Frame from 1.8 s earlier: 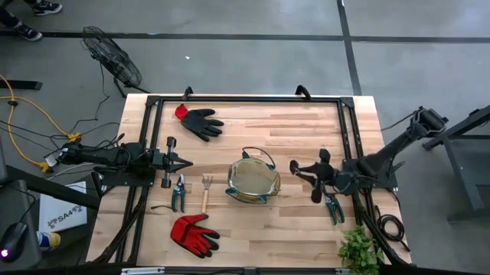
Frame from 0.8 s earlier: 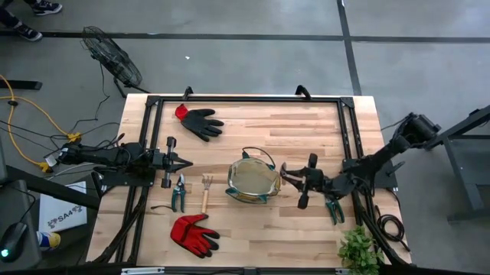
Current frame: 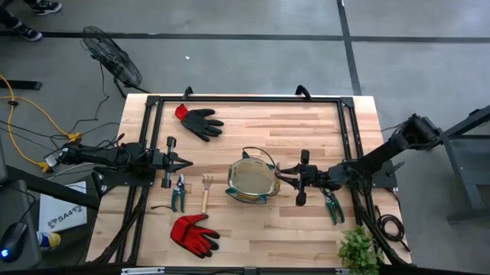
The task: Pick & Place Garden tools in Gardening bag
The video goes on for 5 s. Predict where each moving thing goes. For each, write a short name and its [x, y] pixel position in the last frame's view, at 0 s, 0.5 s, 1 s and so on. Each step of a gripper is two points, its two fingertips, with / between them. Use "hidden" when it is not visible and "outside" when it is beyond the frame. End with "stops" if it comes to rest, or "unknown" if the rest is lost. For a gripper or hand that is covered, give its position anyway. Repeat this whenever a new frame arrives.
robot's right gripper: [277, 176]/[278, 173] [274, 177]/[274, 174] [275, 177]/[276, 174] [275, 173]/[275, 170] [276, 176]/[276, 173] [276, 179]/[277, 175] [277, 181]/[277, 173] [281, 180]/[281, 169] [282, 181]/[282, 171] [282, 181]/[282, 174] [285, 187]/[285, 180]

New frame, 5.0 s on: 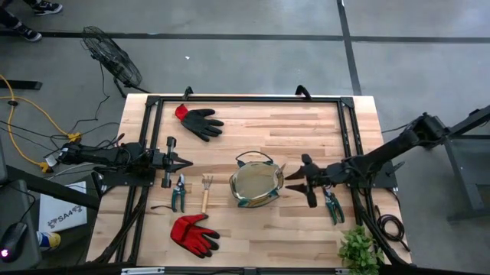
robot's right gripper: [285, 187]/[285, 180] [292, 184]/[291, 177] [299, 186]/[298, 180] [304, 185]/[302, 179] [305, 182]/[303, 175] [305, 174]/[304, 168] [308, 165]/[308, 159] stops

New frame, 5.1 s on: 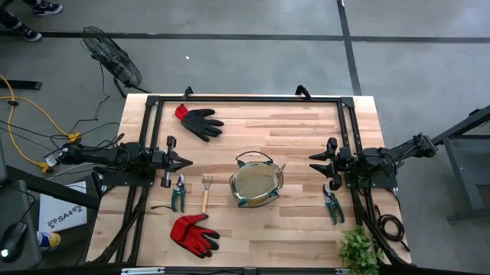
robot's left gripper: [192, 163]/[192, 163] [189, 176]/[189, 176] [195, 167]/[195, 170] [197, 168]/[200, 169] [206, 180]/[212, 180] [204, 189]/[211, 189] [204, 191]/[211, 192] [203, 190]/[211, 191] [203, 192]/[210, 194] [203, 192]/[206, 193] [208, 188]/[211, 189]

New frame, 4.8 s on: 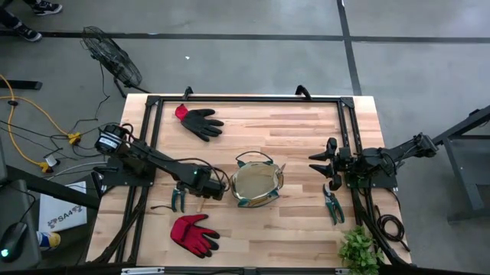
wooden-handled hand rake: [204, 194] [207, 189] [210, 184] [211, 181] [219, 187] [224, 192] [222, 193] [220, 183] [227, 176] [231, 176] [234, 173]
robot's left gripper: [204, 192]/[207, 192] [215, 178]/[217, 179] [215, 175]/[217, 177] [213, 180]/[215, 183] [219, 188]/[220, 192] [225, 191]/[225, 195] [224, 193]/[225, 196] [222, 182]/[222, 186] [230, 175]/[230, 178] [234, 174]/[235, 177] [237, 170]/[238, 173]

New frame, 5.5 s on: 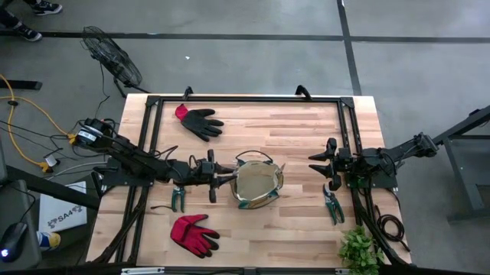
robot's left gripper: [237, 172]/[238, 175] [240, 175]/[240, 178] [240, 176]/[240, 180] [239, 178]/[239, 182] [238, 179]/[238, 183] [238, 178]/[239, 183] [238, 175]/[239, 186] [231, 174]/[232, 184] [218, 168]/[220, 178] [207, 161]/[210, 169] [196, 183]/[201, 185]

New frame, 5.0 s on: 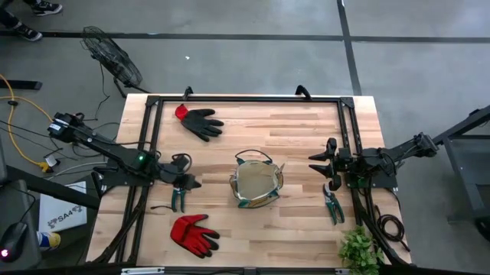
robot's left gripper: [196, 183]/[201, 185] [181, 175]/[188, 178] [175, 176]/[183, 179] [174, 182]/[181, 185] [175, 184]/[182, 186] [175, 185]/[183, 188] [175, 187]/[182, 190] [172, 190]/[179, 192] [170, 195]/[177, 199] [170, 213]/[168, 219] [176, 215]/[171, 220]

